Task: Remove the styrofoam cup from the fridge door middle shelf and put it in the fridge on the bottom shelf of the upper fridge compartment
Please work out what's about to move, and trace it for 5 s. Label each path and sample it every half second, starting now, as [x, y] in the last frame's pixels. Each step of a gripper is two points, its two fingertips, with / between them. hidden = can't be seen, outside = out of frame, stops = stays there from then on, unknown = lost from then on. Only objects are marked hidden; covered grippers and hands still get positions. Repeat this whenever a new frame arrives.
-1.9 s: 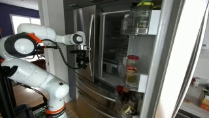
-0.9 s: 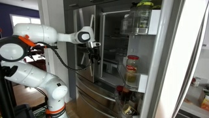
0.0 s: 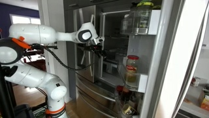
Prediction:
white patterned styrofoam cup: [127, 63] [127, 63] [127, 63] [127, 63] [127, 63] [127, 63] [127, 63] [127, 63] [126, 61] [126, 54] [119, 48]
gripper: [106, 60]/[100, 59] [110, 59]/[106, 57] [114, 55]/[111, 53] [116, 56]/[115, 52] [123, 54]/[122, 51] [128, 57]/[128, 53] [129, 59]/[129, 55] [131, 61]/[131, 60] [131, 59]/[131, 59] [128, 51]/[128, 51] [121, 43]/[121, 43]

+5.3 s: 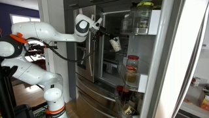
white patterned styrofoam cup: [116, 44] [113, 45] [113, 45] [114, 45] [118, 46] [120, 50] [121, 52] [121, 54] [120, 57] stops
gripper: [117, 40]/[117, 40] [115, 42]/[115, 42] [115, 41]/[115, 41] [116, 41]/[115, 41] [121, 42]/[121, 42] [123, 47]/[123, 47] [124, 49]/[124, 49] [124, 49]/[123, 49] [122, 51]/[122, 51] [123, 55]/[123, 55] [124, 56]/[123, 56]

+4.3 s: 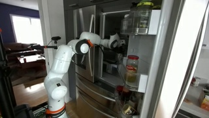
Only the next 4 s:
gripper: [123, 54]/[123, 54] [123, 55]/[123, 55] [125, 57]/[122, 56] [125, 55]/[121, 54] [123, 55]/[119, 53] [122, 56]/[116, 54] [118, 58]/[113, 56] [116, 61]/[110, 59] [113, 62]/[108, 60]

